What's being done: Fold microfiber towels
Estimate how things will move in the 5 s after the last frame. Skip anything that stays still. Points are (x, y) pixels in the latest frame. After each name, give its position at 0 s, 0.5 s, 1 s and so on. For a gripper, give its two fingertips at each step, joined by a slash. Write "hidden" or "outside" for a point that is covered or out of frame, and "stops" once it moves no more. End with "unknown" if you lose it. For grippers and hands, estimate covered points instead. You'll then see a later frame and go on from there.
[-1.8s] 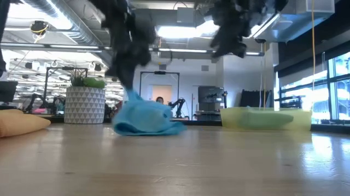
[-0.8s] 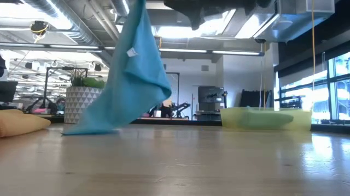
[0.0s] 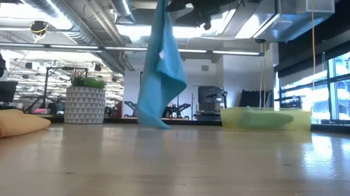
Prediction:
blue microfiber towel: (160, 72) (159, 76) (166, 72) (161, 71) (159, 70) (158, 70) (161, 66) (159, 75) (157, 75) (165, 77) (175, 79)
robot's left gripper: outside outside outside outside outside outside outside (149, 5)/(149, 5) (135, 20)/(135, 20) (119, 29)/(119, 29) (92, 43)/(92, 43)
robot's right gripper: (165, 9)/(174, 20) (158, 6)/(168, 20) (164, 12)/(170, 20) (169, 49)/(175, 54) (166, 51)/(172, 57) (164, 36)/(171, 44) (176, 57)/(182, 60) (180, 50)/(181, 50) (183, 30)/(183, 30) (208, 42)/(208, 42) (270, 57)/(270, 57)

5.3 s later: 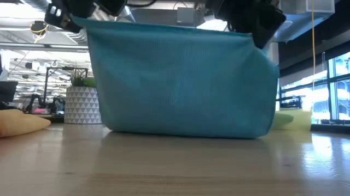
blue microfiber towel: (182, 81) (181, 92) (180, 103) (179, 99) (178, 84) (176, 106) (178, 113) (176, 121) (174, 128) stops
robot's left gripper: (78, 25)/(78, 25) (115, 66)/(115, 66) (126, 88)/(126, 88) (101, 57)/(101, 57) (60, 23)/(60, 23) (107, 72)/(107, 72) (114, 99)/(114, 99) (122, 100)/(122, 100) (117, 101)/(120, 101) (115, 93)/(115, 88) (121, 93)/(116, 91)
robot's right gripper: (259, 47)/(259, 48) (223, 92)/(223, 92) (233, 101)/(232, 101) (243, 53)/(242, 54) (253, 55)/(252, 56) (232, 84)/(232, 85) (222, 91)/(222, 91) (227, 102)/(226, 102) (223, 102)/(222, 103) (229, 83)/(226, 93) (234, 86)/(224, 93)

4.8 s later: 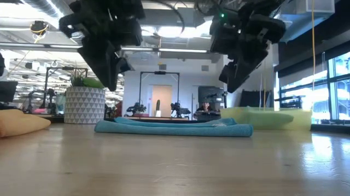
blue microfiber towel: (174, 128) (174, 128) (174, 128) (172, 129) (171, 129) (200, 107) (203, 109) (205, 108) (208, 108) stops
robot's left gripper: (112, 90)/(108, 86) (119, 105)/(114, 105) (118, 115)/(114, 115) (107, 132)/(102, 133) (100, 138)/(98, 137) (98, 71)/(98, 71) (115, 48)/(114, 46) (123, 84)/(114, 81) (129, 103)/(121, 100) (127, 127)/(118, 128) (124, 139)/(118, 141)
robot's right gripper: (237, 82)/(229, 91) (250, 112)/(239, 116) (243, 123)/(234, 125) (248, 144)/(238, 144) (246, 143)/(245, 144) (242, 69)/(242, 69) (245, 73)/(245, 73) (248, 71)/(248, 71) (255, 72)/(255, 73) stops

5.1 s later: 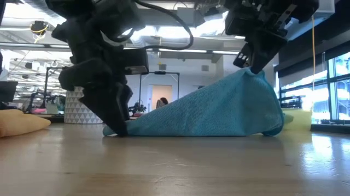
blue microfiber towel: (208, 108) (195, 104) (184, 95) (173, 93) (166, 111) (152, 119) (154, 117) (160, 117) (166, 120) (174, 120) (178, 119)
robot's left gripper: (123, 139)/(118, 141) (108, 122)/(107, 122) (129, 76)/(129, 76) (117, 78)/(117, 78) (92, 112)/(92, 112) (81, 111)/(81, 111) (97, 102)/(97, 102) (119, 99)/(119, 99) (132, 111)/(132, 111) (161, 111)/(161, 111) (169, 106)/(169, 106)
robot's right gripper: (253, 74)/(252, 74) (243, 70)/(242, 70) (220, 53)/(220, 53) (226, 72)/(225, 72) (243, 92)/(243, 93) (250, 99)/(246, 103) (221, 99)/(221, 101) (214, 128)/(213, 129) (206, 129)/(206, 129) (216, 92)/(215, 94) (218, 63)/(215, 69)

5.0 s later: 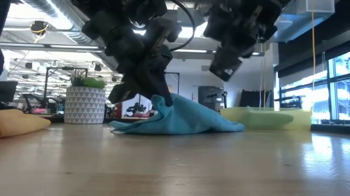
blue microfiber towel: (178, 119) (187, 111) (183, 133) (183, 133) (183, 133) (183, 133) (184, 133) (185, 133) (191, 133) (189, 133) (186, 133)
robot's left gripper: (169, 106)/(169, 106) (185, 87)/(188, 82) (182, 74)/(186, 60) (118, 109)/(111, 100) (118, 87)/(114, 77) (110, 57)/(103, 53) outside outside outside outside outside
robot's right gripper: (218, 63)/(215, 69) (208, 74)/(205, 77) (221, 79)/(219, 83) (249, 60)/(242, 67) (268, 71)/(254, 84) (263, 68)/(234, 77) (264, 130)/(230, 126) (241, 112)/(216, 110) (279, 155)/(254, 150) (251, 154)/(240, 151) (239, 154)/(238, 154)

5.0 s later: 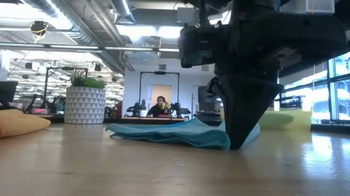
blue microfiber towel: (186, 133) (194, 120) (192, 119) (179, 108) (175, 105) (173, 101) (169, 96) (167, 93) (170, 95) stops
robot's left gripper: outside (94, 16)/(88, 11) (81, 25)/(68, 20) (88, 20)/(82, 16) (95, 27)/(94, 26) (82, 18)/(81, 18) (89, 47)/(76, 41) (90, 65)/(75, 61) (59, 100)/(43, 95) (75, 96)/(60, 92) (73, 99)/(59, 97)
robot's right gripper: (239, 154)/(238, 154) (226, 105)/(226, 105) (223, 101)/(223, 101) (191, 60)/(192, 60) (189, 58)/(189, 59) (189, 58)/(189, 59) (182, 55)/(182, 56) (178, 27)/(179, 27) (187, 33)/(188, 33) (190, 34)/(191, 35) (190, 33)/(191, 34)

